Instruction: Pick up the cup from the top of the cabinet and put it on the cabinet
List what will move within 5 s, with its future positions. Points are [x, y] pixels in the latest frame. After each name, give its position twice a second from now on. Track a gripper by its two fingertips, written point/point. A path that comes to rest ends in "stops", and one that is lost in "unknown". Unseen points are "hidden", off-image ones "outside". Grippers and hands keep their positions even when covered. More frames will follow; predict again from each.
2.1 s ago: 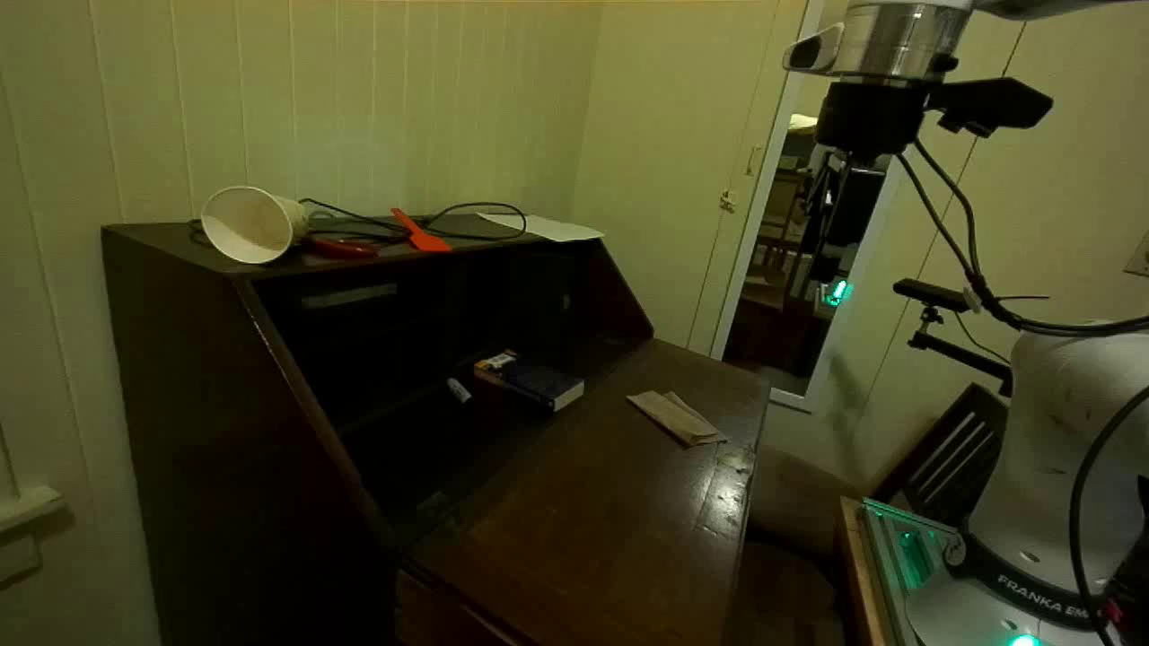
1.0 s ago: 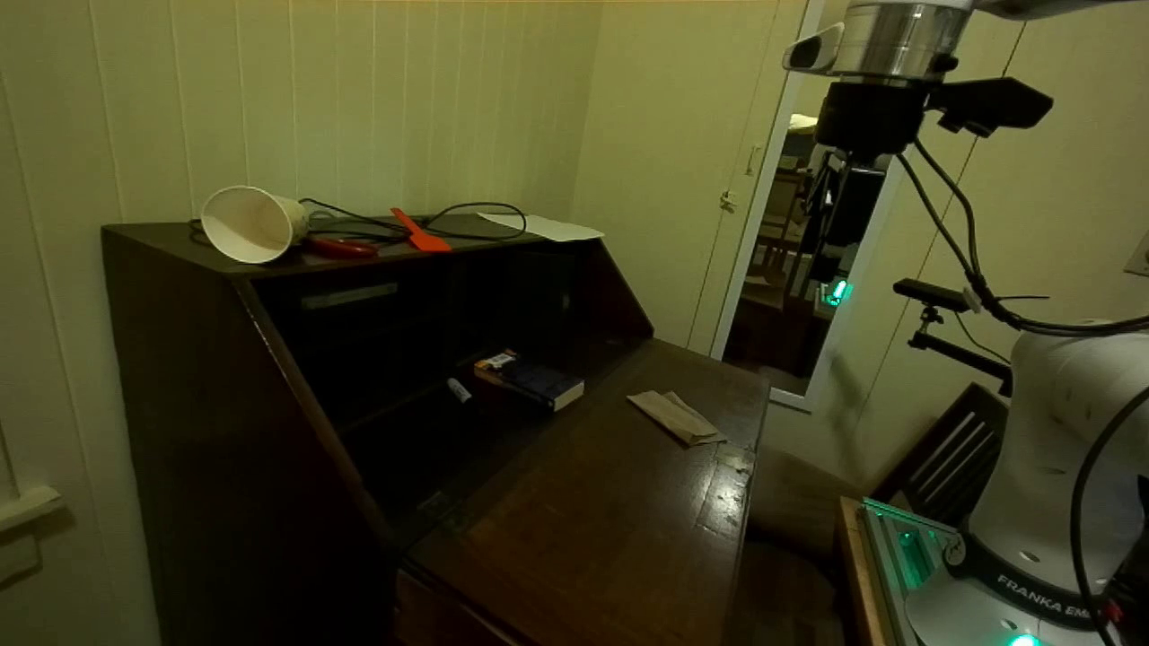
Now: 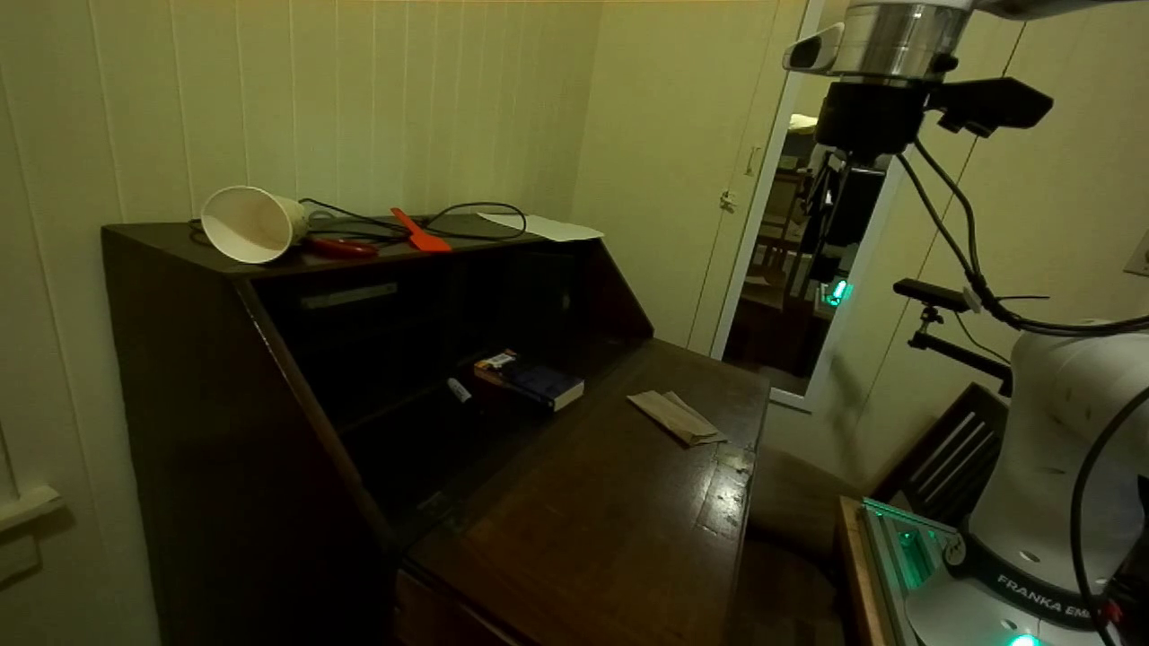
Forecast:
black robot gripper: [822, 276]/[810, 249] [822, 276]/[810, 249] [822, 276]/[810, 249] [811, 253]/[805, 232] [791, 214]/[796, 202] [777, 191]/[789, 185] [768, 184]/[784, 180] [739, 172]/[761, 172] [638, 155]/[671, 157] [544, 150]/[582, 148] [499, 153]/[539, 145]

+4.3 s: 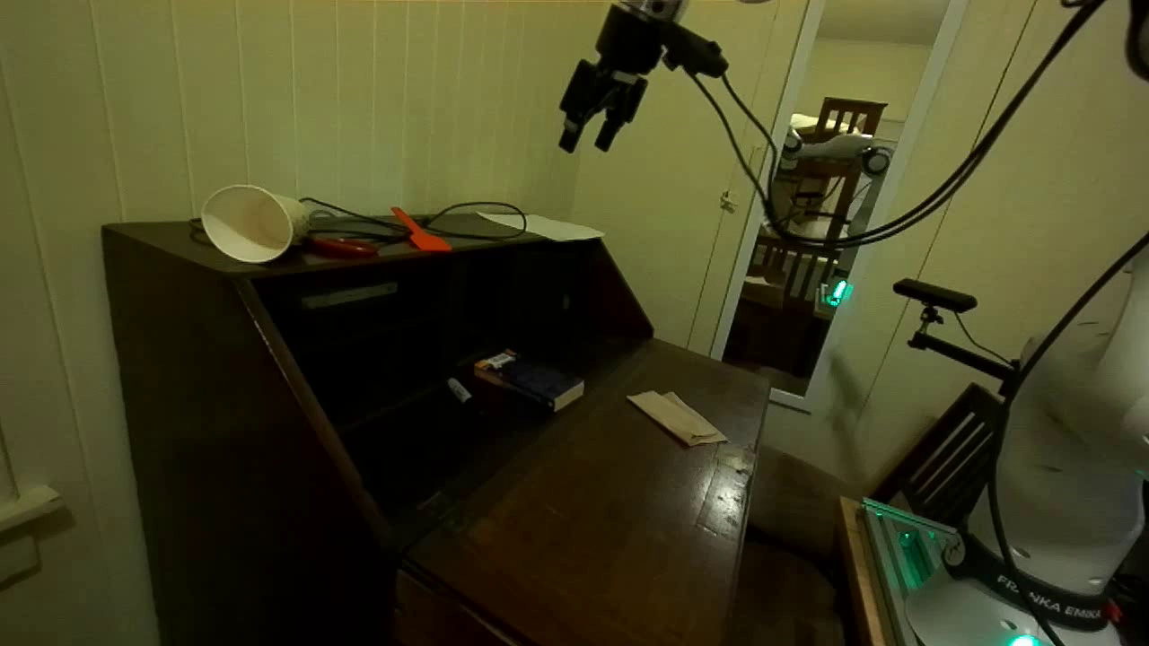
patterned white paper cup: [255, 224] [255, 224] [255, 224] [255, 224] [255, 224] [255, 224] [256, 223] [263, 222] [287, 212] [295, 207] [310, 231]
black robot gripper: [566, 149]/[601, 149] [520, 152]/[559, 146] [474, 154]/[517, 144] [421, 164]/[469, 146] [327, 171]/[387, 143] [269, 185]/[320, 150] [269, 211]/[303, 173] [282, 229]/[298, 194] [293, 197]/[300, 184] [316, 150]/[321, 147] [350, 147]/[342, 129]

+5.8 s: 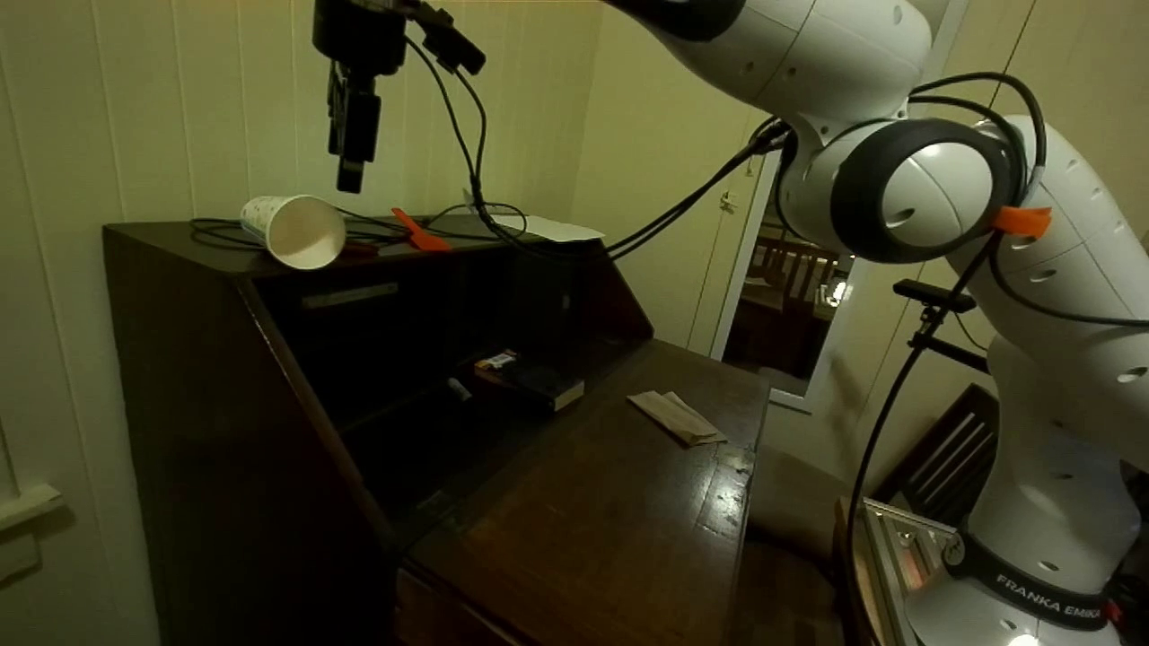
patterned white paper cup: [294, 231] [301, 231] [305, 231] [297, 216] [308, 184] [355, 151] [425, 120] [495, 88] [544, 82] [582, 89] [584, 98]
black robot gripper: [348, 190]/[339, 153] [362, 209]/[351, 169] [325, 235]/[325, 196] [301, 213]/[306, 196] [309, 179]/[314, 167] [354, 140]/[360, 130] [424, 98]/[430, 90] [494, 55]/[501, 49] [543, 48]/[550, 44] [581, 58]/[588, 57] [598, 71]/[605, 73]

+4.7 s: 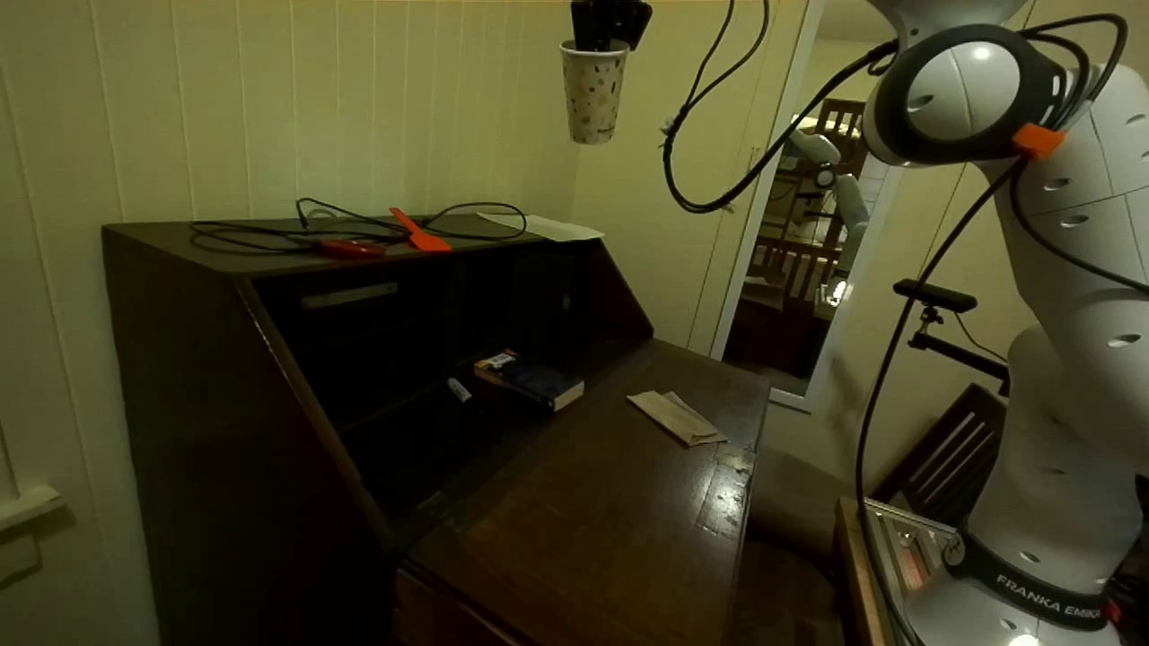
patterned white paper cup: [594, 92] [579, 101] [572, 109] [579, 148] [589, 182] [599, 216] [610, 238] [618, 260] [608, 300] [610, 310] [601, 299]
black robot gripper: [594, 61]/[601, 61] [599, 76]/[606, 78] [593, 88]/[601, 90] [600, 130]/[607, 132] [607, 165]/[614, 167] [614, 201]/[620, 202] [624, 224]/[629, 226] [628, 253]/[633, 256] [617, 297]/[619, 300] [616, 308]/[617, 312] [606, 299]/[607, 303]

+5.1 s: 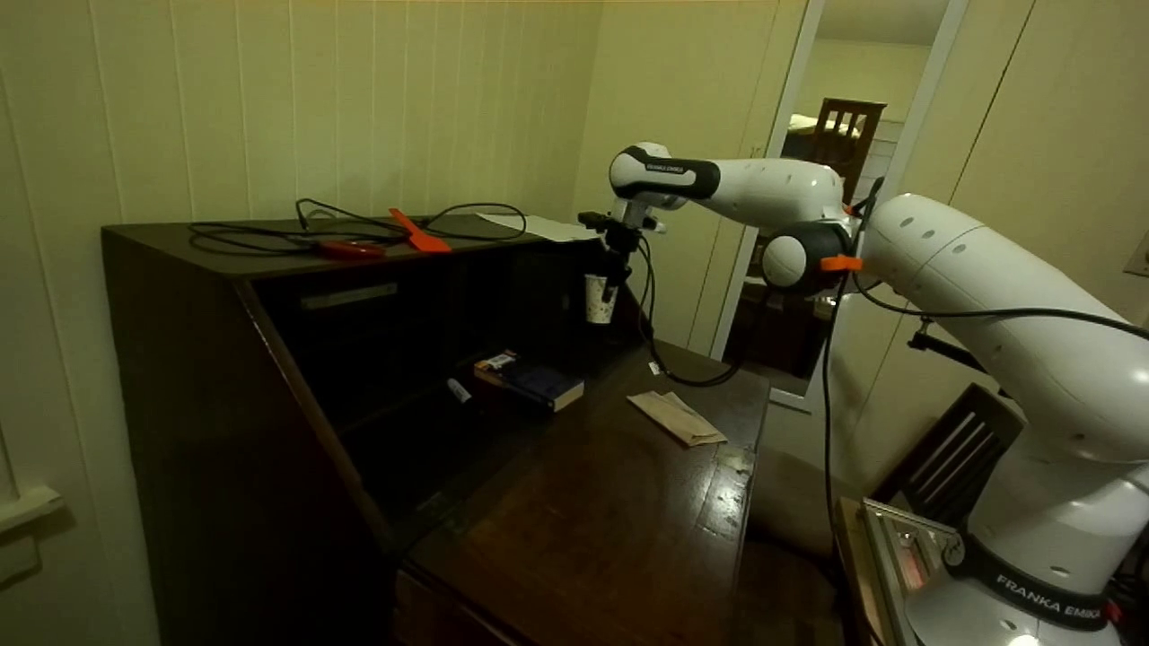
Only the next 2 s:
patterned white paper cup: [600, 298] [606, 303] [608, 310] [607, 321] [607, 321]

